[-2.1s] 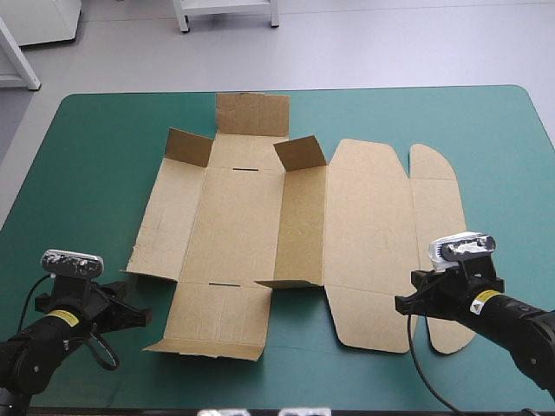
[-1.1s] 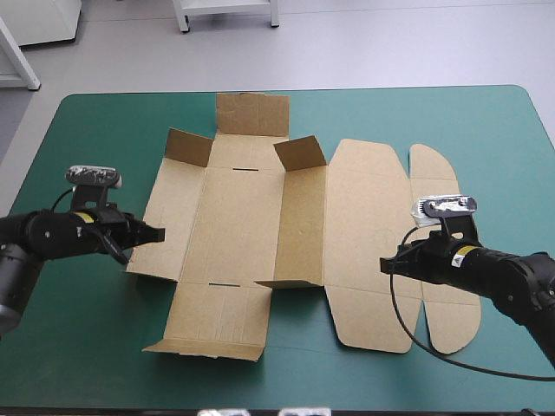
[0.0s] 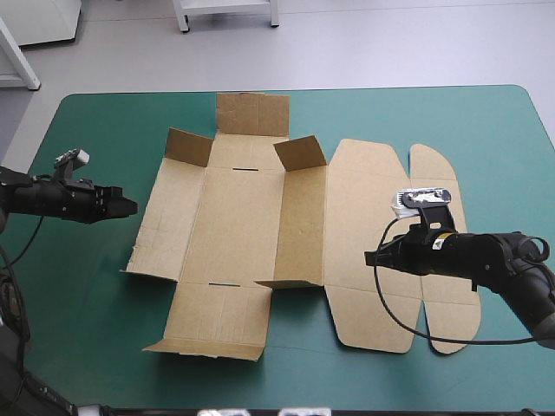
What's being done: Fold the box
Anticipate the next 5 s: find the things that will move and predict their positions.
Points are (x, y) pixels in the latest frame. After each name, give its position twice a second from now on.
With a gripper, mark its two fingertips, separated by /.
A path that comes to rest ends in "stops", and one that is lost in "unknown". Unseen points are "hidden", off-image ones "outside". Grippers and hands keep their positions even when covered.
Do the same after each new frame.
brown cardboard box: (300, 234) (300, 234) (300, 234) (300, 234) (298, 234) (289, 236) (277, 250) (271, 262) (278, 265) (274, 268) (272, 269)
left gripper: (134, 205)/(137, 211) (155, 211)/(148, 224) (168, 217)/(159, 230) (178, 220)/(168, 230) (173, 222)/(170, 225) (171, 211)/(169, 214) (182, 186)/(179, 184) (193, 165)/(190, 161) (205, 162)/(203, 157) (209, 165)/(206, 161) (222, 171)/(221, 166)
right gripper: (369, 261)/(384, 249) (369, 260)/(383, 248) (369, 260)/(383, 248) (369, 260)/(383, 248) (369, 260)/(383, 248) (368, 260)/(383, 248) (367, 260)/(382, 248) (366, 258)/(380, 247) (364, 252)/(378, 241) (358, 237)/(371, 229) (351, 219)/(364, 211)

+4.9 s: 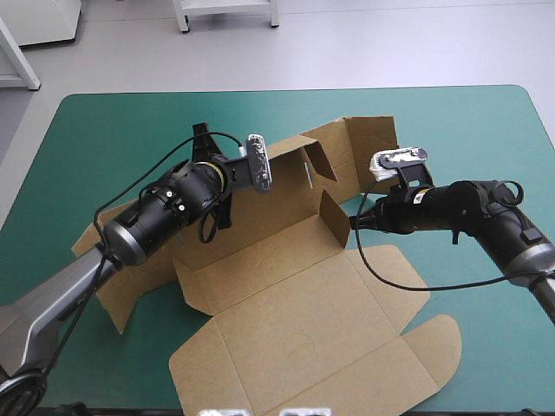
brown cardboard box: (275, 271) (263, 262) stops
left gripper: (221, 172)/(219, 167) (227, 167)/(225, 163) (231, 175)/(229, 170) (232, 178)/(230, 174) stops
right gripper: (352, 224)/(365, 217) (345, 203)/(358, 193) (345, 193)/(358, 185) (337, 175)/(353, 170) (326, 151)/(345, 148) (319, 133)/(340, 132) (327, 124)/(349, 123) (333, 111)/(354, 113) (326, 106)/(348, 109) (324, 119)/(344, 120) (324, 136)/(344, 136)

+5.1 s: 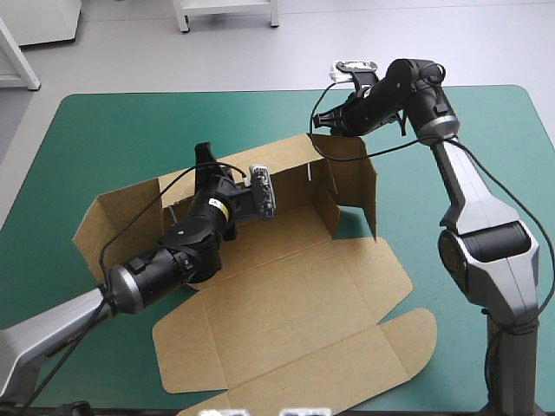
brown cardboard box: (259, 264) (256, 268) (254, 270) (253, 270) (253, 270) (253, 270) (253, 270) (251, 269) (250, 269) (250, 272) (250, 275)
left gripper: (232, 180)/(230, 176) (231, 180)/(229, 176) (231, 180)/(229, 176) (231, 180)/(229, 176) (231, 180)/(229, 176) (231, 180)/(229, 176) (230, 180)/(228, 176) (228, 180)/(226, 176) (226, 180)/(225, 176) (236, 196)/(228, 174) (249, 214)/(237, 178)
right gripper: (324, 140)/(344, 140) (323, 150)/(343, 150) (322, 171)/(337, 170) (319, 206)/(325, 185) (316, 208)/(323, 187) (312, 204)/(323, 186) (309, 200)/(320, 186) (304, 198)/(313, 188) (299, 196)/(306, 190) stops

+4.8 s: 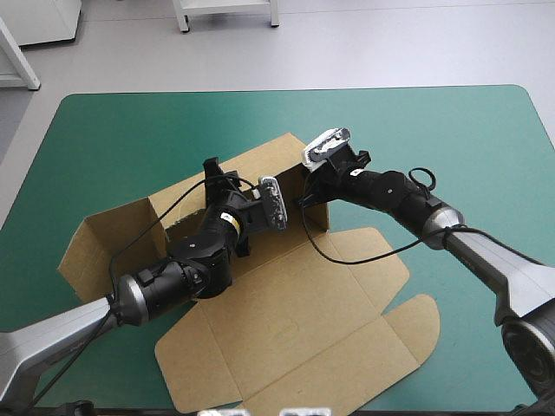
brown cardboard box: (251, 274) (250, 276) (250, 276) (250, 276) (250, 276) (272, 282) (283, 276) (283, 282) (291, 279) stops
left gripper: (242, 206)/(231, 172) (260, 228)/(248, 188) (289, 261)/(271, 215) (306, 247)/(259, 193) (62, 114)/(104, 113) (47, 120)/(84, 121) (67, 132)/(95, 132) (75, 134)/(102, 134) (77, 136)/(105, 136) stops
right gripper: (297, 194)/(304, 189) (296, 195)/(302, 190) (296, 195)/(302, 191) (296, 195)/(302, 191) (296, 195)/(302, 191) (311, 198)/(317, 194) (345, 181)/(351, 180) (343, 184)/(349, 183) (330, 185)/(337, 184) (331, 155)/(345, 154) (326, 177)/(336, 175)

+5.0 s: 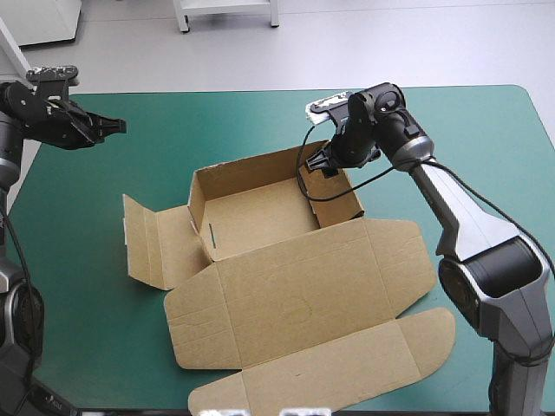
brown cardboard box: (288, 276) (288, 276) (291, 275) (340, 237) (357, 182) (323, 174) (322, 178) (332, 185) (341, 191) (334, 206) (322, 223)
left gripper: (79, 136)/(107, 136) (79, 136)/(107, 136) (79, 136)/(107, 136) (109, 148)/(130, 150) (148, 148)/(158, 151) (171, 140)/(179, 144) (192, 132)/(198, 136) (213, 123)/(216, 127) (233, 114)/(235, 118) (232, 121)/(234, 126) (224, 134)/(227, 140)
right gripper: (326, 177)/(336, 175) (332, 181)/(340, 179) (338, 184)/(345, 182) (397, 145)/(404, 144) (451, 105)/(457, 104) (437, 90)/(443, 90) (430, 92)/(436, 92) (424, 97)/(430, 97) (419, 103)/(425, 102) (400, 113)/(407, 113) (378, 126)/(384, 125)

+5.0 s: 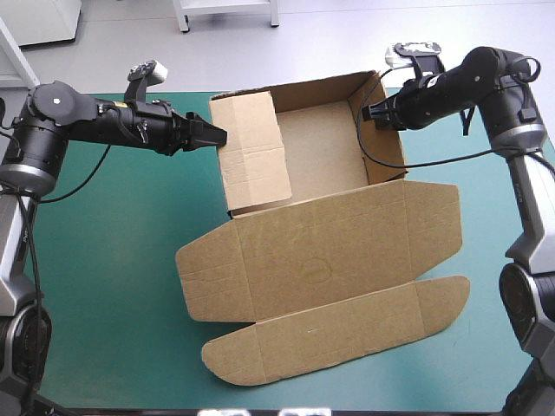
brown cardboard box: (321, 224) (317, 226) (314, 227) (316, 231) (291, 241) (283, 252) (284, 257) (285, 262) stops
left gripper: (224, 134)/(226, 140) (220, 143)/(229, 145) (216, 152)/(233, 150) (214, 156)/(226, 154) (203, 161)/(211, 161) (200, 171)/(208, 171) (205, 176)/(213, 176) (210, 181)/(217, 181) (214, 184)/(238, 182) (206, 169)/(231, 170) (167, 202)/(198, 198)
right gripper: (376, 127)/(382, 126) (371, 129)/(377, 128) (365, 131)/(371, 130) (367, 135)/(373, 134) (355, 154)/(361, 153) (347, 165)/(353, 164) (344, 170)/(351, 169) (342, 175)/(349, 174) (323, 181)/(353, 177) (325, 172)/(355, 169) (326, 156)/(355, 154)

